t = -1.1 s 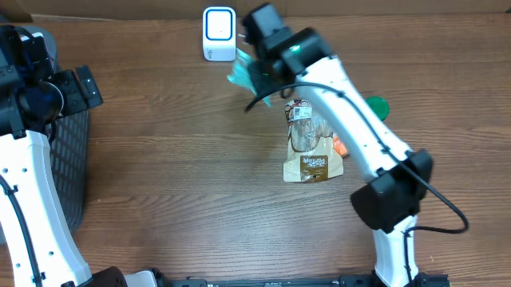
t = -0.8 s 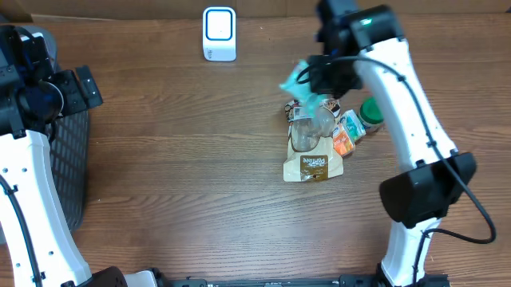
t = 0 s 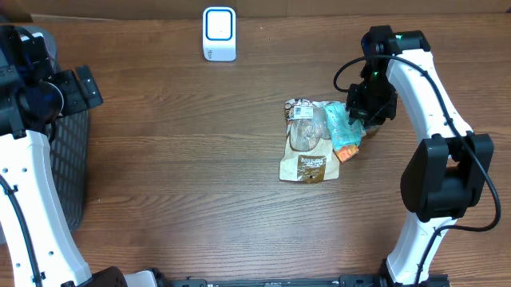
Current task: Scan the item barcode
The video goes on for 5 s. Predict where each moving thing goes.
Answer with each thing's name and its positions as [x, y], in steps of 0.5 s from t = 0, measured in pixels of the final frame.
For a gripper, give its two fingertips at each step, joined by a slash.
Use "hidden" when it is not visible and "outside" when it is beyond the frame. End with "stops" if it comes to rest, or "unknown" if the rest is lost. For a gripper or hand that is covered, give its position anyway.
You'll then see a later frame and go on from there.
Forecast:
robot's left gripper: [44, 103]/[94, 87] [44, 103]/[94, 87] [44, 103]/[94, 87] [44, 103]/[94, 87] [44, 103]/[94, 87] [44, 103]/[94, 87] [44, 103]/[94, 87] [44, 103]/[94, 87] [44, 103]/[94, 87] [44, 103]/[94, 87] [48, 84]/[109, 75]
robot's right gripper: [354, 123]/[364, 125] [356, 107]/[375, 109] [362, 137]/[411, 138] [364, 136]/[413, 137] [361, 123]/[410, 113] [354, 149]/[400, 136] [345, 168]/[386, 155] stops

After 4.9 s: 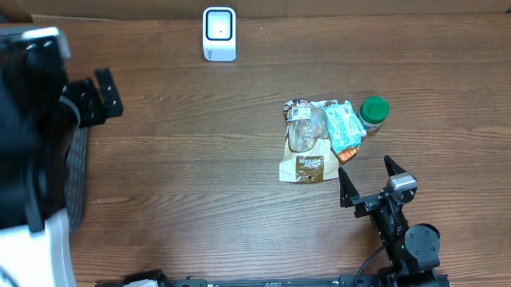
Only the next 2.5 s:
robot's left gripper: [49, 85]/[108, 75] [113, 128]/[164, 134] [136, 159]/[181, 167] [139, 163]/[183, 173] stops

